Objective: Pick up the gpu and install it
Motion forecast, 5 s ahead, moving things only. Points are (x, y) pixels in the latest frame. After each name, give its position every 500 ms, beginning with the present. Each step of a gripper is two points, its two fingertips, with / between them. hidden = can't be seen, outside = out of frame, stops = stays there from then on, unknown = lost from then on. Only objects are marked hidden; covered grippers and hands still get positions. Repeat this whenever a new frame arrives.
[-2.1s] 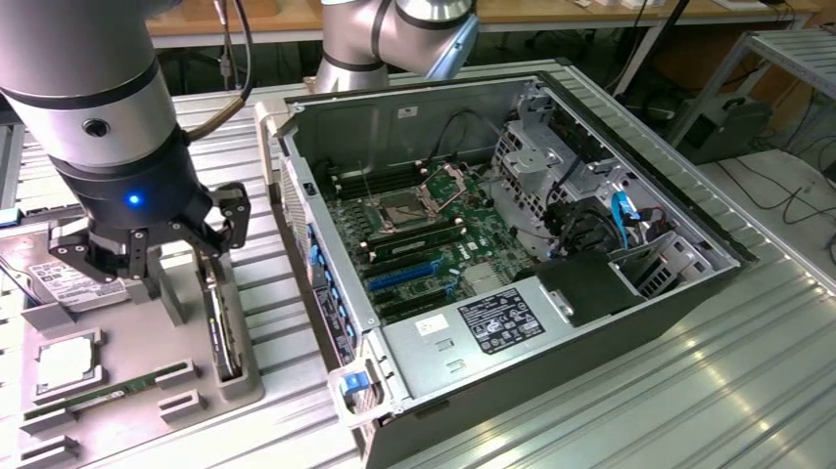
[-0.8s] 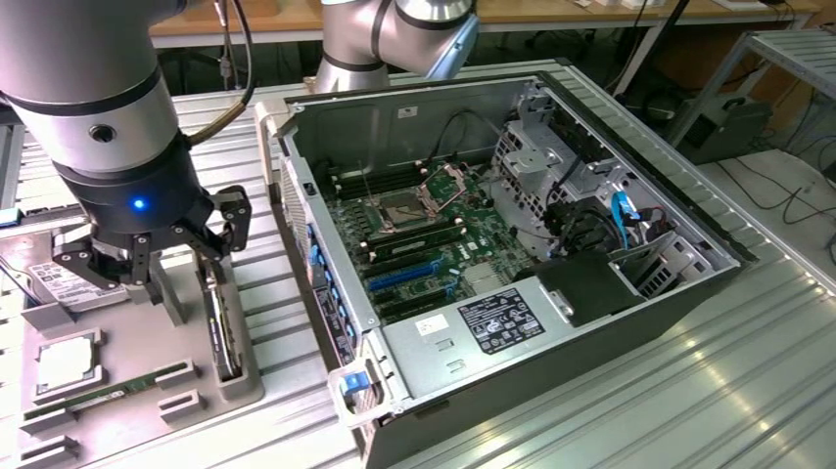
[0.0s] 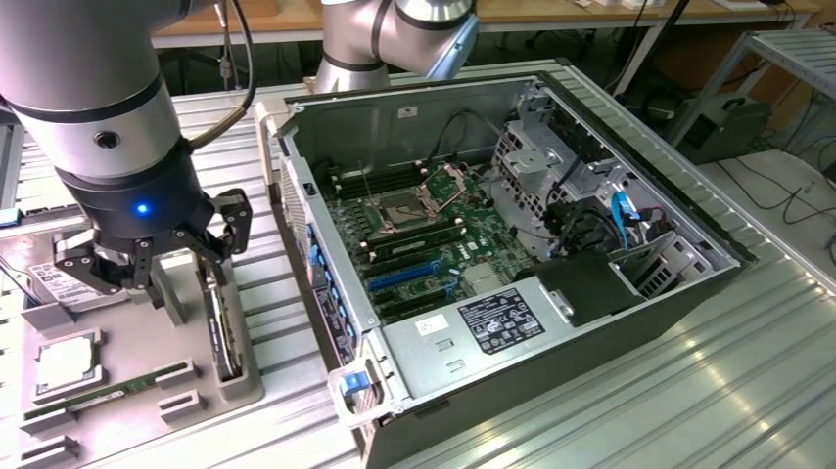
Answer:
gripper: (219, 280)/(163, 299) (220, 283)/(164, 302) (221, 285)/(166, 305) (221, 287)/(167, 306) (222, 289)/(167, 308) (222, 290)/(168, 310) (223, 292)/(169, 311) (223, 293)/(170, 313) (225, 297)/(171, 316) (227, 300)/(174, 319) (231, 301)/(179, 320)

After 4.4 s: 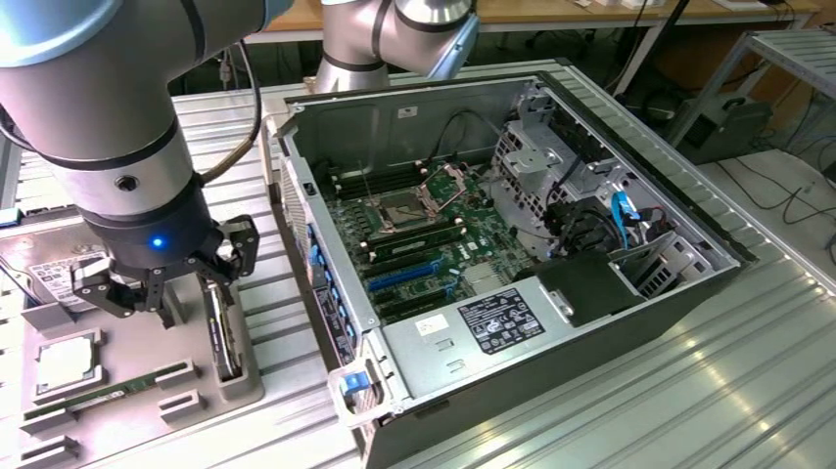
gripper: (226, 299)/(173, 319) (230, 301)/(177, 320) (235, 302)/(183, 321) (236, 305)/(185, 324) (238, 307)/(186, 325) (239, 310)/(188, 327) (239, 312)/(189, 329) stops

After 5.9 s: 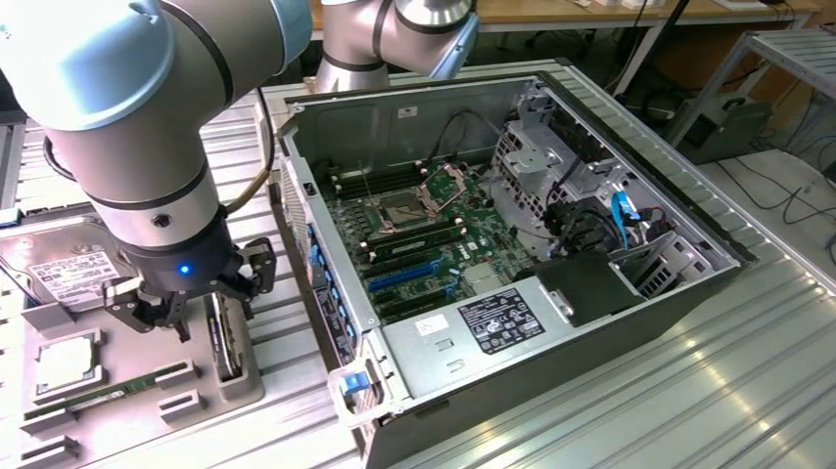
graphics card: (219, 324) (219, 324) (219, 323) (214, 315) (210, 307) (205, 299) (201, 291) (198, 286) (196, 280) (193, 272) (191, 266)
gripper: (244, 315)/(193, 333) (246, 314)/(190, 333) (235, 314)/(202, 326) (228, 317)/(210, 323) (220, 297)/(201, 303) (214, 281)/(193, 287) (212, 276)/(191, 283) (210, 270)/(189, 276) (208, 265)/(186, 271) (206, 258)/(183, 265) (203, 252)/(180, 258)

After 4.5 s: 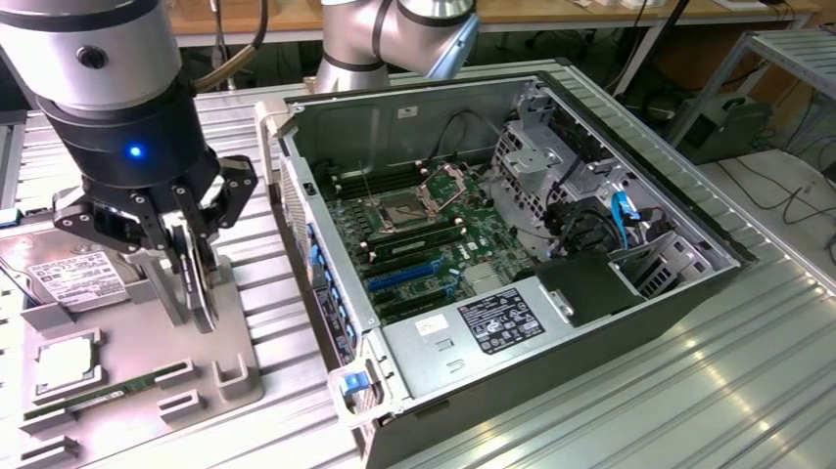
graphics card: (193, 272) (191, 266) (189, 260) (186, 253) (183, 246) (180, 239) (178, 233) (176, 227) (174, 219) (172, 212) (170, 205)
gripper: (206, 258)/(183, 265) (203, 252)/(180, 258) (201, 246)/(178, 252) (198, 238)/(175, 245) (196, 232)/(171, 238) (193, 225)/(168, 231) (192, 220)/(166, 227) (190, 215)/(164, 222) (188, 211)/(162, 217) (185, 202)/(158, 209) (182, 194)/(154, 200)

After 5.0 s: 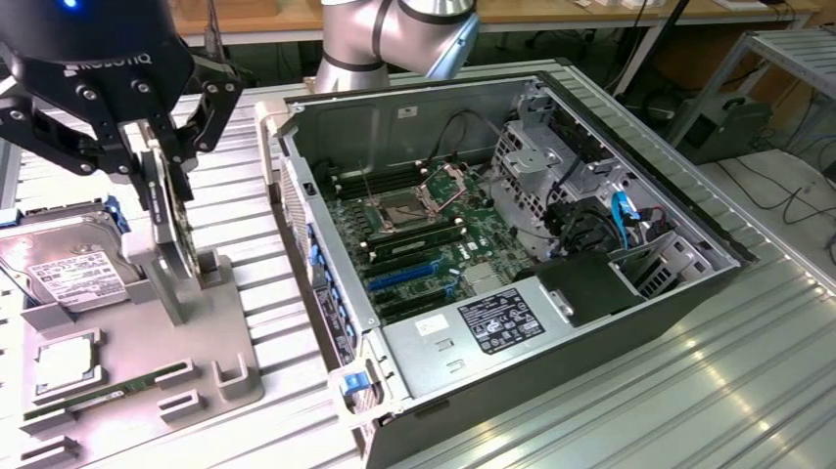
graphics card: (170, 205) (169, 201) (176, 197) (189, 193) (207, 189) (236, 184) (268, 178) (299, 173) (327, 168) (356, 164) (385, 161)
gripper: (182, 194)/(154, 200) (180, 189)/(152, 195) (186, 188)/(159, 194) (201, 185)/(175, 191) (216, 182)/(190, 188) (247, 177)/(222, 183) (277, 172)/(253, 178) (305, 168)/(283, 173) (332, 163)/(311, 168) (357, 159)/(337, 164) (385, 155)/(366, 159)

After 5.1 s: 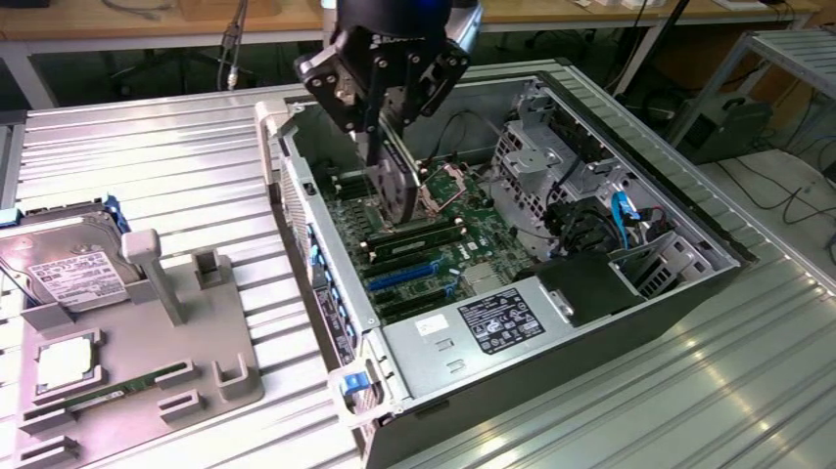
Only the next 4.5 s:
graphics card: (391, 160) (413, 157) (436, 155) (459, 152) (477, 148) (493, 145) (507, 141) stops
gripper: (389, 154)/(370, 158) (412, 150)/(393, 155) (434, 147)/(416, 151) (456, 143)/(439, 147) (475, 140)/(459, 144) (494, 137)/(479, 141) (508, 135)/(493, 139) stops

